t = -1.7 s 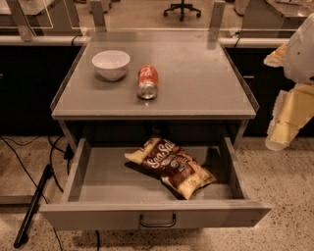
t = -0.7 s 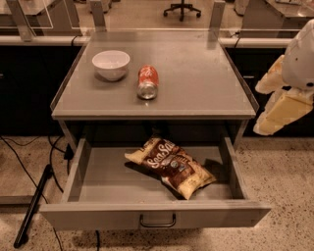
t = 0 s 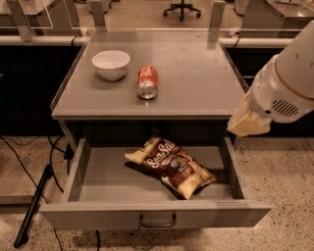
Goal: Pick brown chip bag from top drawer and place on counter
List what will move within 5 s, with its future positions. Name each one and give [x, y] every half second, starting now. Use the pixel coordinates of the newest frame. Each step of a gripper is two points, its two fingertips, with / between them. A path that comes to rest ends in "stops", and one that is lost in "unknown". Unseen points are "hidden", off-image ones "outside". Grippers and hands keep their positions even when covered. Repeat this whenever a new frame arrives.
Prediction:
robot gripper: [230, 129]/[236, 113] [210, 145]/[217, 131] [202, 150]/[210, 136] [199, 149]/[207, 137] [192, 150]/[201, 139] [182, 153]/[191, 141] [171, 157]/[182, 144] [159, 167]/[177, 144] [156, 178]/[180, 146] [159, 181]/[182, 151] [158, 186]/[182, 155]

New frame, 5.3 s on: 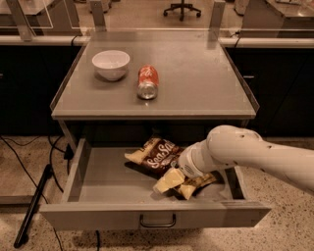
brown chip bag: [171, 166] [166, 167] [161, 168] [159, 168] [163, 162] [173, 149] [189, 127] [186, 123] [182, 110] [176, 92] [170, 74]
robot gripper: [156, 190]/[181, 157] [156, 189]/[178, 160] [156, 188]/[175, 164] [157, 182]/[169, 166] [166, 172]/[176, 155] [180, 157]/[189, 136] [197, 136]/[204, 105] [195, 131]/[202, 99] [190, 118]/[197, 86] [184, 100]/[191, 70] [178, 82]/[185, 53]

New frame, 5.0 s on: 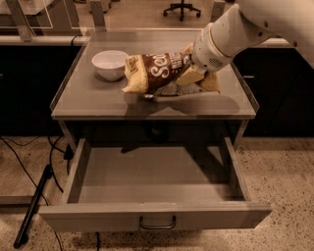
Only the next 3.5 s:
brown chip bag: [170, 74] [175, 75] [181, 76] [182, 78] stops
red soda can: [148, 82] [144, 79] [140, 75] stops
robot gripper: [178, 82]/[185, 53] [182, 83]/[191, 57] [186, 84]/[197, 60] [186, 87]/[198, 63] [186, 88]/[198, 64] [186, 89]/[198, 64] [184, 94]/[198, 63] [183, 103]/[198, 60]

